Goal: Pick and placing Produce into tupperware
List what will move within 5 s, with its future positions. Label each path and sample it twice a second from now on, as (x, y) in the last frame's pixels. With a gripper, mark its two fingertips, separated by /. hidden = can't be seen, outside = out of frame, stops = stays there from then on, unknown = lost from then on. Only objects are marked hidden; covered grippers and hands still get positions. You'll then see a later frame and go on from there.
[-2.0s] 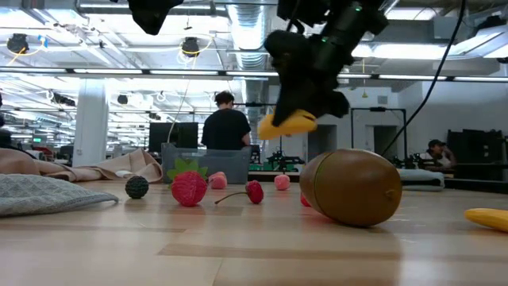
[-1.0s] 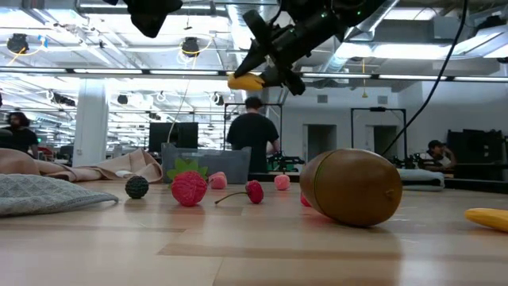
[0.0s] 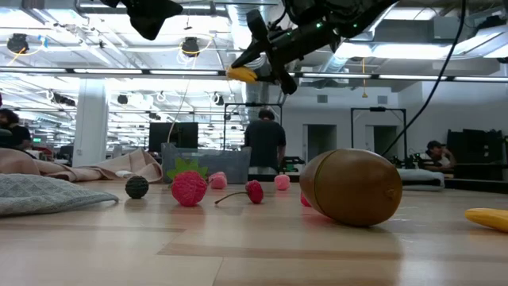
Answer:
yellow toy banana: (241, 74) (206, 102) (193, 161) (190, 172) stops
robot's left gripper: (181, 9)/outside (181, 23)/outside (181, 25)/outside (182, 18)/outside (180, 12)/outside (187, 51)/(178, 31) (183, 107)/(173, 96) (187, 145)/(176, 130) (193, 169)/(182, 151) (196, 173)/(186, 156) (197, 169)/(190, 157)
robot's right gripper: (232, 68)/(239, 80) (196, 95)/(205, 107) (198, 105)/(207, 114) (215, 39)/(220, 50) (287, 3)/(288, 18) outside outside/(362, 14) (373, 7)/(361, 28) stops

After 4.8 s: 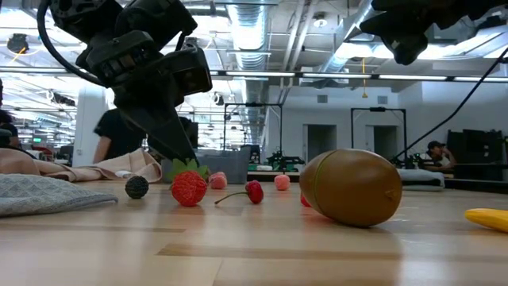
leafy red strawberry: (189, 184) (189, 184) (189, 184) (193, 182) (212, 172) (226, 144) (241, 116) (215, 137) (200, 154) (196, 165) (194, 172)
robot's left gripper: (198, 170)/(188, 155) (195, 169)/(190, 160) (194, 169)/(189, 161) (194, 164)/(193, 164) (211, 160)/(211, 160) (236, 124)/(236, 124) (228, 105)/(228, 105) (205, 124)/(205, 124) (194, 134)/(194, 134) (190, 136)/(195, 135) (219, 109)/(224, 105)
robot's right gripper: (372, 7)/(360, 28) (372, 7)/(360, 28) (372, 7)/(360, 28) (372, 7)/(360, 28) (372, 7)/(360, 29) (372, 7)/(360, 28) (372, 7)/(360, 28) (372, 7)/(360, 28) (372, 7)/(360, 28) (372, 7)/(360, 28) (348, 30)/(343, 48)

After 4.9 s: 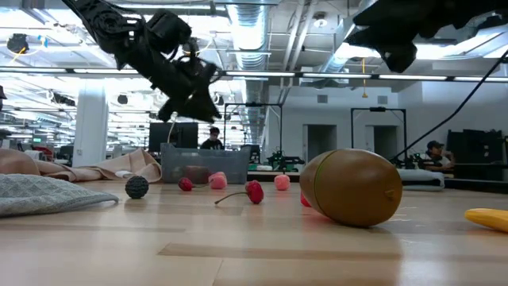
robot's left gripper: (215, 120)/(220, 117) (210, 32)/(212, 24) (177, 10)/(178, 1) (154, 23)/(152, 12) (145, 18)/(141, 6) stops
robot's right gripper: (353, 24)/(347, 42) (340, 43)/(338, 58) (337, 71)/(337, 87) (336, 115)/(340, 132) (337, 142)/(346, 163) (325, 160)/(335, 179) (321, 154)/(328, 171) (317, 155)/(325, 171) (320, 159)/(328, 174) (309, 173)/(316, 185) (313, 179)/(313, 179)

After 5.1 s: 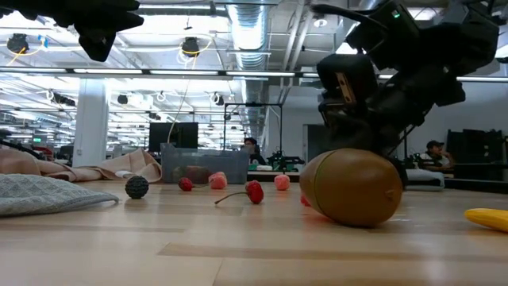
pinkish-red strawberry: (315, 194) (273, 153) (244, 119) (230, 116) (223, 134) (218, 157) (215, 172) stops
robot's left gripper: (143, 19)/(139, 8) (143, 23)/(139, 12) (144, 34)/(140, 24) (144, 35)/(142, 26) (145, 34)/(142, 25) (145, 34)/(142, 25) (150, 42)/(150, 34) (153, 53)/(151, 45) (154, 49)/(151, 39) (152, 50)/(148, 40) (132, 104)/(127, 94)
robot's right gripper: (308, 174)/(309, 176) (266, 133)/(266, 133) (235, 95)/(235, 95) (236, 91)/(236, 92) (214, 125)/(215, 125) (213, 122)/(216, 124) (213, 67)/(215, 70) outside outside outside outside

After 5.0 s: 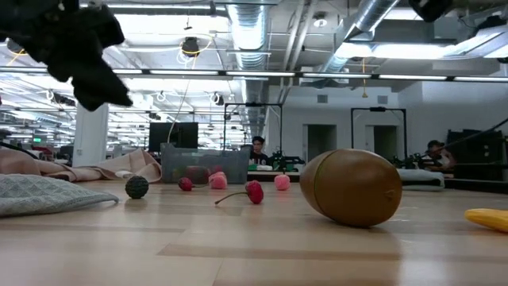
blackberry: (136, 188) (136, 188) (136, 188) (136, 188) (136, 188) (136, 188) (138, 188) (138, 188) (139, 187) (160, 152) (194, 94)
robot's left gripper: (132, 104)/(127, 94) (133, 132)/(118, 118) (144, 161)/(125, 158) (149, 182)/(130, 186) (150, 182)/(134, 184) (148, 183)/(134, 184) (149, 192)/(135, 198) (147, 197)/(131, 205) (144, 199)/(135, 203) (178, 178)/(174, 181) (208, 97)/(207, 95)

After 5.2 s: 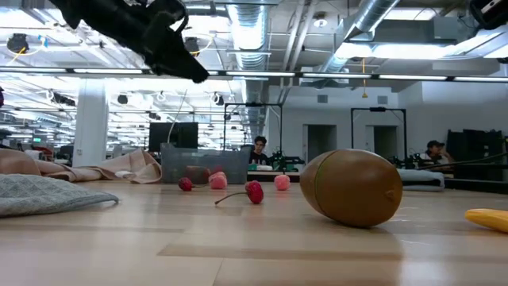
blackberry: (199, 75) (196, 90) (205, 120) (211, 138) (228, 164) (236, 176) stops
robot's left gripper: (205, 79)/(207, 77) (196, 91)/(200, 88) (208, 127)/(212, 125) (213, 146)/(218, 143) (213, 146)/(221, 142) (221, 111)/(226, 102) (207, 118)/(206, 110) (202, 149)/(199, 146) (208, 181)/(206, 183) (206, 185)/(205, 186) (212, 179)/(212, 179)

